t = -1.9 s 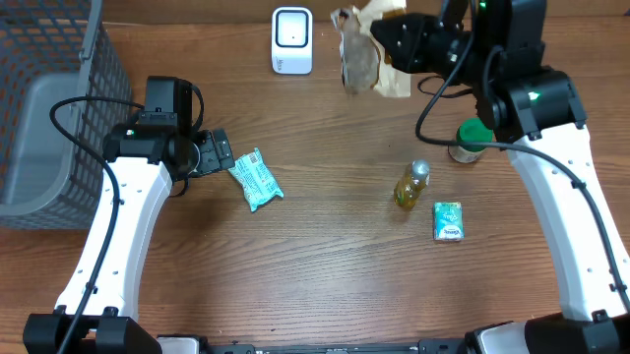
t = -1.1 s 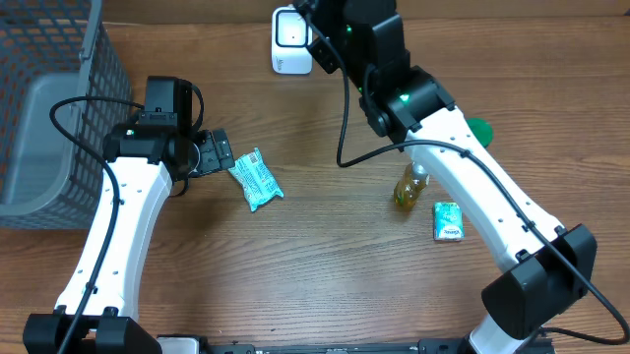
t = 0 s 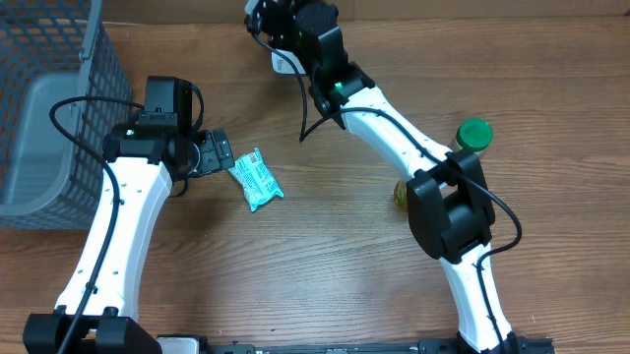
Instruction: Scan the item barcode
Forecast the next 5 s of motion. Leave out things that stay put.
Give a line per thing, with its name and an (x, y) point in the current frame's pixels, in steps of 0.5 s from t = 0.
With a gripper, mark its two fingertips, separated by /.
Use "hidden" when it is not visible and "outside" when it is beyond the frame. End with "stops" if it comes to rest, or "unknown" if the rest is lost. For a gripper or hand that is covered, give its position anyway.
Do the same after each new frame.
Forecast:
brown and cream snack pouch: hidden hidden (276, 15) (277, 23) (324, 74) (380, 127) (400, 134) (417, 138) stops
robot's left gripper: (174, 171)/(223, 155) (174, 171)/(223, 155) (174, 171)/(223, 155) (174, 171)/(223, 155) (173, 171)/(223, 155) (174, 171)/(223, 155) (174, 171)/(223, 155) (174, 171)/(223, 155) (174, 171)/(223, 155) (175, 166)/(223, 151) (198, 150)/(243, 134)
robot's right gripper: outside (277, 18)/(277, 18) (267, 28)/(267, 28) (273, 32)/(273, 32) (344, 72)/(344, 72) (386, 96)/(386, 96) (397, 101)/(432, 95) (415, 87)/(466, 84) stops

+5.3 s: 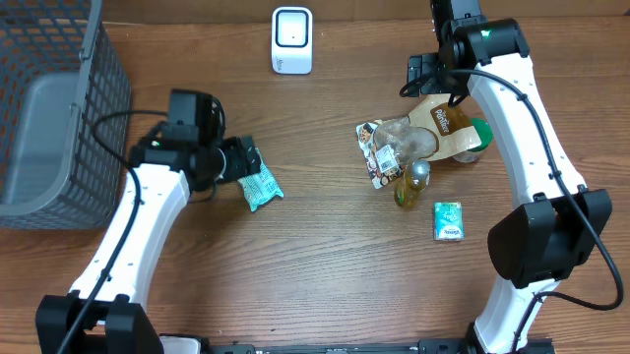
teal soft packet: (255, 180) (255, 180) (264, 179) (269, 179) (271, 180) (271, 180) (271, 180) (274, 180) (273, 183) (287, 174) (312, 180)
robot's left gripper: (226, 173)/(256, 163) (238, 188)/(259, 177) (245, 204)/(264, 195) (223, 214)/(248, 212) (230, 178)/(264, 178) (238, 188)/(273, 191) (241, 186)/(272, 190) (253, 189)/(273, 191) (258, 194)/(266, 194) (278, 181)/(283, 182) (297, 188)/(299, 189)

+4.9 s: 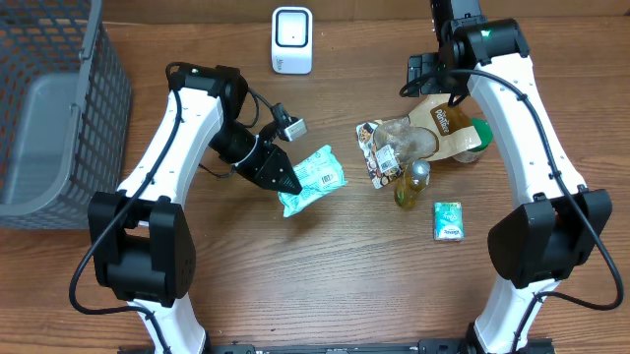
teal soft packet: (311, 181) (314, 174) (275, 92) hidden hidden (277, 23) hidden hidden (306, 126) (312, 163) (311, 170)
robot's left gripper: (296, 188)/(299, 190) (297, 180)/(299, 181) (250, 125)/(255, 126) outside (250, 11)/(253, 13) (262, 21)/(264, 23) (263, 27)/(265, 30) (266, 44)/(268, 47) (291, 116)/(295, 117) (293, 174)/(320, 174) (289, 172)/(331, 171)

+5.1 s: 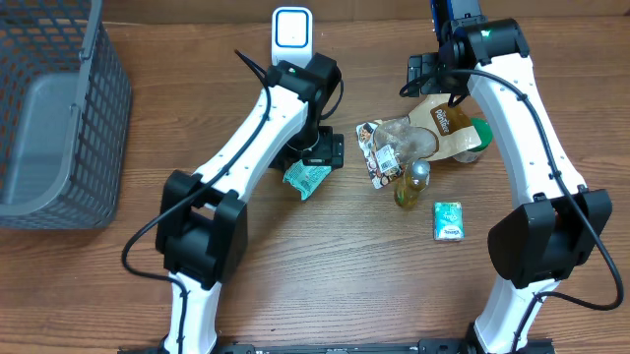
robot's left gripper: (283, 167)/(330, 166) (280, 152)/(327, 151) stops
robot's right gripper: (419, 85)/(471, 84) (419, 85)/(471, 84) (419, 85)/(471, 84) (418, 85)/(469, 84) (419, 62)/(484, 58) (525, 93)/(614, 93) (617, 171)/outside (524, 232)/(601, 240) (532, 262)/(608, 271) (531, 222)/(606, 216) (473, 208)/(537, 182)

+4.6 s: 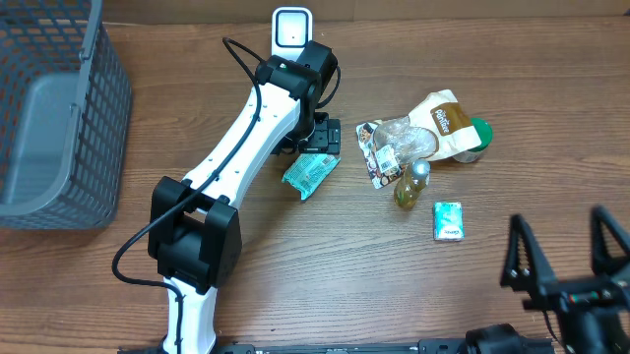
robot's left gripper: (280, 151)/(327, 151) (280, 151)/(327, 151) (280, 151)/(327, 151) (280, 151)/(327, 151) (280, 151)/(327, 151) (280, 151)/(327, 151) (273, 132)/(325, 130) (170, 165)/(241, 163) (141, 240)/(205, 222) (188, 224)/(234, 204) (185, 187)/(222, 176)
robot's right gripper: (517, 212)/(589, 203) (462, 208)/(523, 182) (428, 204)/(477, 185) (426, 207)/(473, 195) stops

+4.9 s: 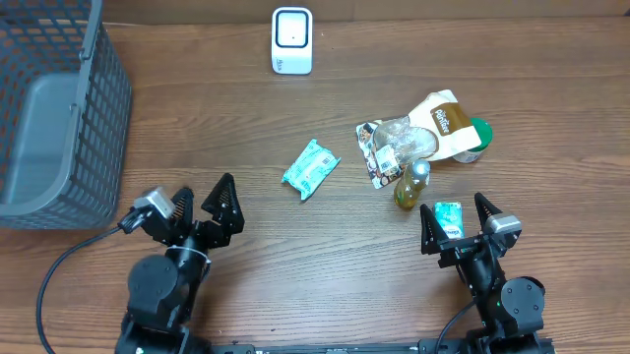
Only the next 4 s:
robot's left gripper: (189, 188)/(227, 175) (180, 198)/(215, 189) (178, 209)/(222, 202) (183, 205)/(235, 211) stops

